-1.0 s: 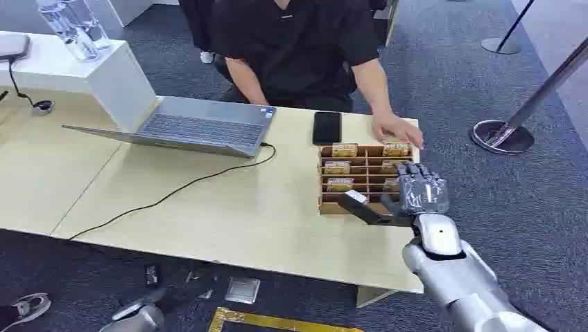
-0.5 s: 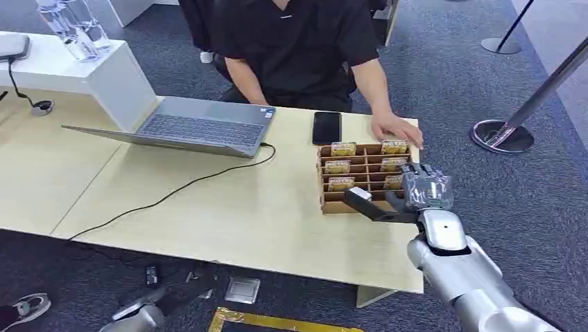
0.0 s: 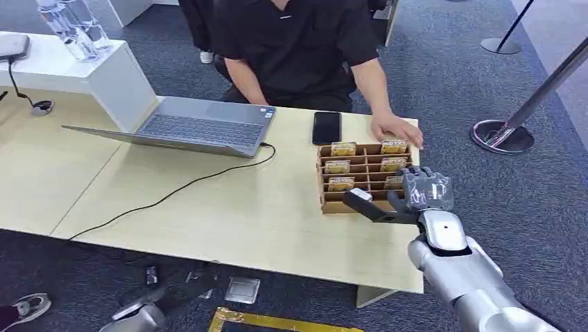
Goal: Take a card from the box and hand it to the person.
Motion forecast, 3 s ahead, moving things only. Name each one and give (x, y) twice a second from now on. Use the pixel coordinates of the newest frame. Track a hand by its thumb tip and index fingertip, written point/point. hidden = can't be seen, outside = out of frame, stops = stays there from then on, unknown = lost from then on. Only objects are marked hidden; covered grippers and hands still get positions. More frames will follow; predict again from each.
brown divided card box: (367, 177) (371, 175) (375, 172) stops
yellow card pack: (398, 183) (398, 180) (398, 177) (403, 166) (434, 131) (434, 132) (407, 140)
yellow card pack: (343, 149) (357, 145) (371, 141) (382, 138) stops
yellow card pack: (337, 167) (346, 160) (354, 153) (361, 147) stops
yellow card pack: (341, 184) (344, 176) (347, 167) (350, 160) stops
yellow card pack: (394, 148) (406, 151) (418, 154) hidden hidden hidden hidden
yellow card pack: (394, 165) (399, 167) (403, 168) stops
right robot hand: (390, 194)/(404, 169) (392, 186)/(404, 167) (394, 178)/(404, 165) (401, 159)/(413, 156) (447, 125)/(460, 126) (446, 126)/(462, 126) (427, 132)/(456, 126)
human hand: (381, 140)/(409, 144) (387, 138)/(414, 144) (392, 135)/(419, 145) (413, 127)/(438, 139) (433, 114)/(447, 127) (420, 118)/(411, 145) (392, 134)/(413, 142)

